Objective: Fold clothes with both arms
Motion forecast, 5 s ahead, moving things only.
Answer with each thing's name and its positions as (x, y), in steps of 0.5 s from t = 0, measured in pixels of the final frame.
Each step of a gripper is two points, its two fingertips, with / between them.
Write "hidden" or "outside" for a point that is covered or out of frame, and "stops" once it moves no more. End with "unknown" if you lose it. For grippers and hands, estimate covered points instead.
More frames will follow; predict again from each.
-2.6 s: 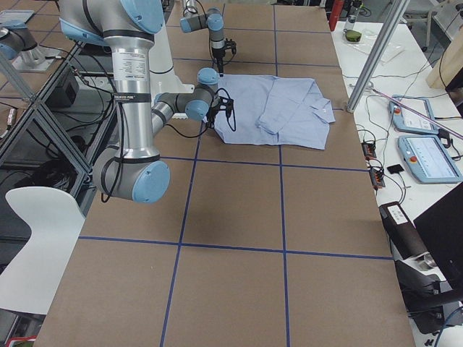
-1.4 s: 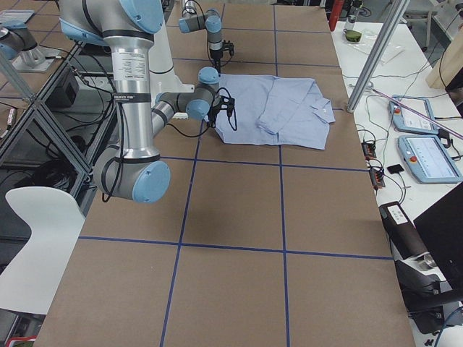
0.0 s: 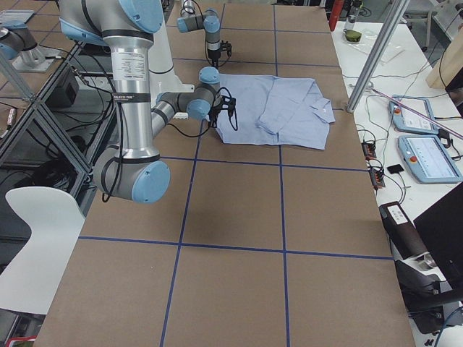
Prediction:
light blue collared shirt: (272, 110) (272, 110) (272, 110) (272, 110) (271, 109) (266, 105) (259, 101) (250, 98) (242, 95) (244, 97) (246, 98)
robot's left gripper: (215, 72)/(215, 77) (215, 73)/(215, 77) (215, 73)/(215, 76) (215, 74)/(215, 76) (214, 73)/(214, 73) (208, 59)/(208, 59) (204, 53)/(204, 53) (197, 48)/(197, 48) (186, 48)/(186, 49) (186, 49)/(186, 49) (202, 51)/(202, 52)
robot's right gripper: (215, 127)/(215, 127) (215, 127)/(215, 127) (215, 127)/(215, 127) (215, 127)/(215, 127) (216, 127)/(216, 127) (211, 117)/(211, 117) (206, 107)/(206, 108) (202, 102)/(202, 102) (193, 99)/(193, 99) (193, 100)/(193, 100) (212, 103)/(212, 103)

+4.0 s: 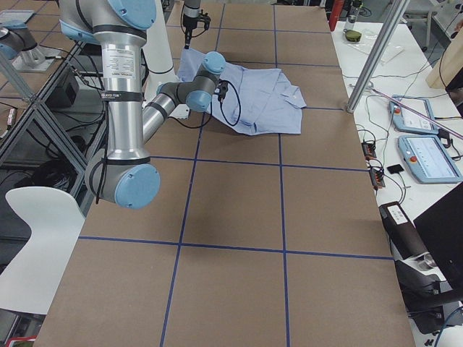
light blue collared shirt: (242, 95) (244, 97) (246, 98) (250, 99) (258, 99) (262, 98) (264, 98) (266, 98) stops
robot's left gripper: (186, 48)/(186, 49) (185, 49)/(185, 49) (201, 51)/(201, 51) (220, 51)/(220, 52) (241, 51)/(241, 52) (258, 52)/(258, 52) (264, 54)/(264, 54) (271, 57)/(271, 57) (277, 55)/(277, 55) stops
robot's right gripper: (193, 99)/(193, 99) (193, 99)/(193, 100) (211, 102)/(211, 103) (230, 103)/(230, 103) (256, 101)/(256, 101) (273, 103)/(273, 103) (282, 108)/(282, 108) (289, 111)/(289, 112) (292, 112)/(292, 112) (294, 113)/(294, 114) (294, 114)/(294, 116)

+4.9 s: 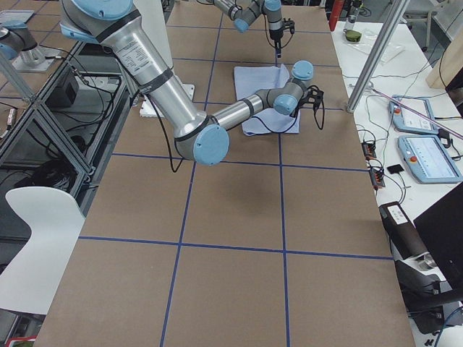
robot's left gripper: (278, 55)/(278, 57) (278, 50)/(279, 59) (278, 48)/(279, 57) (279, 46)/(280, 55) stops
robot's right gripper: (294, 114)/(294, 115) (295, 110)/(291, 123) (280, 109)/(277, 124) (265, 116)/(262, 131) (260, 121)/(257, 135) (257, 123)/(254, 135) (255, 126)/(254, 132) (253, 128)/(253, 128) (251, 130)/(251, 130) (250, 128)/(250, 128) (246, 129)/(246, 129)

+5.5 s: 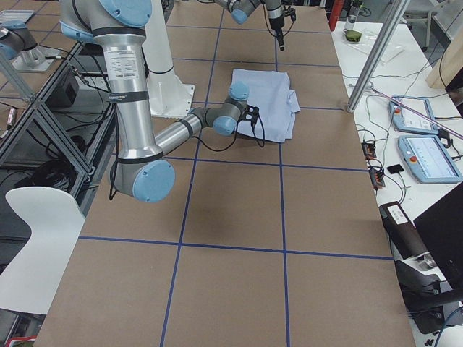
light blue collared shirt: (262, 104) (247, 113) (233, 122) (225, 127) stops
robot's left gripper: (280, 43)/(281, 51) (280, 43)/(281, 51) (280, 43)/(281, 51) (280, 43)/(282, 50) (277, 42)/(279, 49) (250, 54)/(252, 60) (220, 69)/(225, 75) (211, 77)/(216, 83) (211, 81)/(217, 88) (212, 84)/(218, 90) (213, 85)/(217, 90)
robot's right gripper: (232, 129)/(232, 129) (221, 128)/(221, 128) (198, 138)/(198, 138) (176, 142)/(176, 142) (186, 132)/(182, 138) (221, 106)/(213, 122) (239, 94)/(232, 112) (243, 91)/(236, 110) stops

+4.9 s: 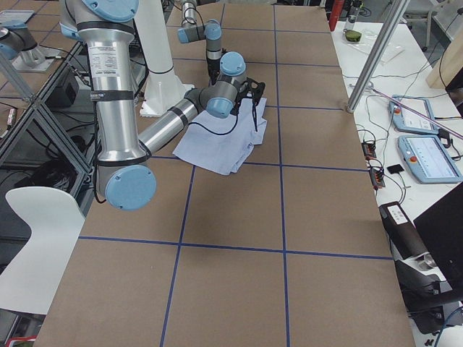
light blue collared shirt: (223, 129) (223, 129) (223, 129) (230, 127) (243, 122) (256, 117) (265, 115) (271, 114) stops
robot's left gripper: (213, 85)/(217, 90) (213, 86)/(217, 90) (215, 88)/(216, 88) (229, 83)/(229, 83) (260, 83)/(260, 83) (291, 86)/(291, 86) (308, 85)/(309, 85) (312, 84)/(312, 85) (309, 75)/(313, 78) (294, 62)/(297, 64) (291, 57)/(293, 58)
robot's right gripper: (244, 94)/(237, 112) (245, 95)/(237, 113) (245, 96)/(237, 114) (245, 97)/(237, 114) (245, 96)/(238, 114) (247, 96)/(239, 114) (248, 96)/(240, 114) (251, 97)/(243, 115) (263, 104)/(257, 122) (271, 116)/(267, 132) (268, 124)/(266, 138)

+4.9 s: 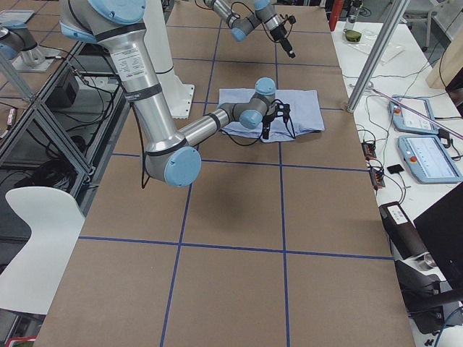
robot's left gripper: (291, 57)/(293, 58) (291, 57)/(293, 58) (291, 56)/(293, 58) (291, 56)/(293, 58) (290, 56)/(293, 58) (290, 57)/(293, 58) (290, 57)/(293, 58) (290, 57)/(293, 58) (287, 57)/(289, 58) (267, 61)/(270, 62) (239, 74)/(243, 75)
robot's right gripper: (268, 124)/(266, 138) (266, 127)/(267, 137) (267, 127)/(269, 134) (268, 131)/(269, 137) (269, 133)/(269, 135) (269, 133)/(269, 133) (268, 131)/(268, 131) (268, 132)/(268, 132) (268, 126)/(270, 132) (264, 115)/(266, 130) (259, 108)/(261, 123)

